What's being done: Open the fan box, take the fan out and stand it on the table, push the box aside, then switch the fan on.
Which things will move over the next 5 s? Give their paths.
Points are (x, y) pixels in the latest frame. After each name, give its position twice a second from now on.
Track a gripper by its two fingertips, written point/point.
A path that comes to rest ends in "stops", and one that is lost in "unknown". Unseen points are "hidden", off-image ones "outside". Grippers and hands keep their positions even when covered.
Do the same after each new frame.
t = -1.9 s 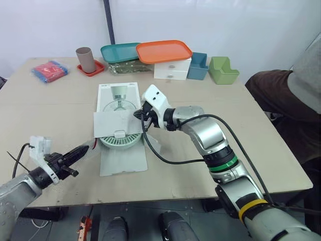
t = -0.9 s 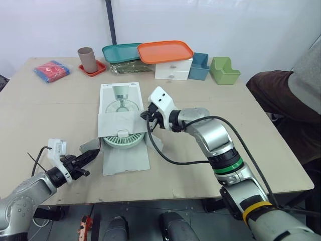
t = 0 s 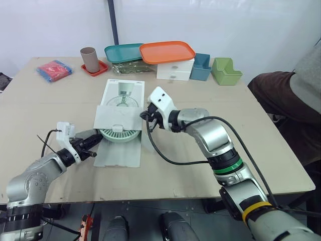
mint green desk fan: (121, 118) (121, 118) (121, 118) (121, 118) (121, 118) (121, 118) (120, 120) (117, 127) (115, 137) (113, 139) (112, 139)
left gripper: (101, 135)/(102, 136) (103, 142)/(104, 144) (105, 150)/(106, 151) (113, 142)/(114, 143) (114, 134)/(115, 135) (116, 131)/(118, 132) (116, 134)/(118, 135) (112, 145)/(113, 146) (110, 158)/(111, 159) (99, 164)/(100, 165) (80, 161)/(81, 162)
right gripper: (139, 115)/(140, 117) (137, 116)/(137, 118) (134, 117)/(134, 119) (134, 117)/(134, 119) (135, 117)/(136, 119) (136, 116)/(137, 118) (137, 117)/(137, 119) (136, 118)/(137, 120) (136, 118)/(136, 120) (133, 118)/(133, 120) (128, 119)/(129, 121)

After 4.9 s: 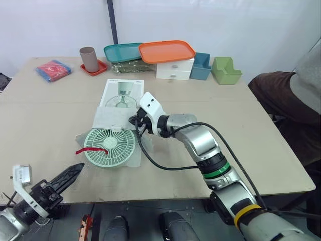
mint green desk fan: (112, 139) (112, 139) (112, 139) (113, 140) (113, 143) (110, 152) stops
left gripper: (83, 163)/(84, 164) (68, 154)/(69, 155) (90, 151)/(91, 153) (95, 149)/(95, 151) (98, 151)/(98, 153) (97, 164)/(97, 166) (89, 172)/(92, 175) (63, 172)/(75, 181) (55, 155)/(70, 173) (76, 154)/(80, 173) (93, 154)/(89, 173)
right gripper: (128, 119)/(129, 121) (128, 118)/(128, 120) (129, 117)/(129, 119) (130, 117)/(130, 119) (130, 116)/(131, 118) (130, 116)/(130, 118) (128, 112)/(129, 114) (141, 119)/(141, 122) (158, 140)/(159, 148) (157, 140)/(158, 160) (155, 139)/(158, 169)

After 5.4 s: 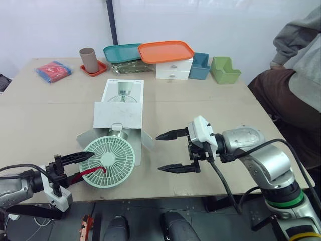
mint green desk fan: (110, 153) (114, 150) (115, 165) (116, 181) (107, 170) (85, 160) (44, 144) (26, 106) (23, 98) (25, 102) (28, 104)
left gripper: (95, 153)/(90, 172) (99, 154)/(96, 167) (97, 170)/(94, 185) (96, 186)/(93, 203) (84, 173)/(88, 194) (60, 163)/(72, 185) (12, 148)/(26, 163) outside outside outside (0, 108)/(12, 113)
right gripper: (155, 139)/(157, 169) (154, 137)/(156, 168) (153, 136)/(156, 167) (153, 135)/(156, 165) (149, 135)/(155, 166) (144, 136)/(151, 166) (141, 136)/(150, 166) (140, 137)/(148, 167) (141, 138)/(147, 168) stops

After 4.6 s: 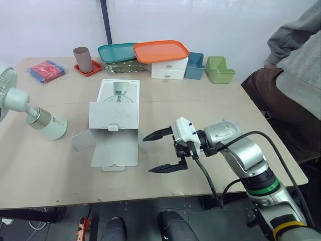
mint green desk fan: (25, 103) (28, 105) (33, 103) (40, 102) (41, 101) (37, 100) stops
left gripper: outside (0, 108)/(12, 113) (4, 104)/(22, 108) (10, 103)/(32, 105) (21, 113)/(49, 116) (10, 109)/(41, 109) (34, 113)/(61, 125) (64, 122)/(85, 138) (92, 132)/(108, 150) (104, 136)/(119, 154) (100, 135)/(115, 152)
right gripper: (142, 140)/(148, 171) (143, 139)/(148, 170) (143, 137)/(147, 167) (144, 137)/(146, 167) (144, 136)/(146, 167) (144, 136)/(146, 167) (144, 133)/(145, 162) (143, 132)/(143, 154) (142, 132)/(139, 144) (140, 127)/(133, 134) (139, 122)/(133, 127)

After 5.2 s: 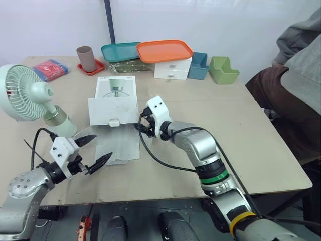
white cardboard fan box: (115, 116) (111, 113) (110, 112) (109, 111) (114, 111) (117, 112) (113, 112) (125, 112) (151, 109) (180, 106) (208, 103)
left gripper: (97, 135)/(113, 152) (96, 136)/(112, 153) (98, 135)/(114, 152) (98, 135)/(114, 152) (99, 134)/(115, 151) (100, 135)/(116, 152) (100, 135)/(116, 152) (101, 135)/(117, 152) (104, 134)/(119, 151) (107, 133)/(121, 150) (110, 132)/(123, 149)
right gripper: (138, 121)/(134, 125) (135, 119)/(133, 122) (135, 119)/(133, 121) (133, 118)/(132, 120) (140, 117)/(139, 120) (140, 116)/(136, 119) (137, 117)/(135, 121) (151, 114)/(150, 118) (175, 115)/(171, 121) (201, 117)/(192, 125) (227, 119)/(213, 129)

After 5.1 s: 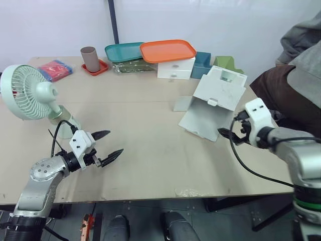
mint green desk fan: (37, 100) (37, 100) (37, 100) (37, 100) (37, 100) (37, 100) (41, 99) (56, 95) (79, 90) (97, 87) (98, 87)
left gripper: (111, 132)/(124, 149) (92, 131)/(111, 147) (73, 131)/(99, 145) (33, 113)/(59, 118) (1, 101)/(30, 98) (6, 104)/(38, 100) (14, 100)/(35, 97) (29, 97)/(50, 94) (53, 91)/(74, 89) (73, 86)/(93, 86) (74, 85)/(94, 86)
right gripper: (232, 119)/(218, 130) (196, 114)/(186, 130) (160, 109)/(153, 131) (157, 110)/(151, 131) (155, 111)/(149, 131) (158, 113)/(151, 133) (160, 114)/(152, 135) (157, 112)/(149, 132) (145, 102)/(135, 123) (127, 96)/(116, 115) (118, 98)/(106, 115)

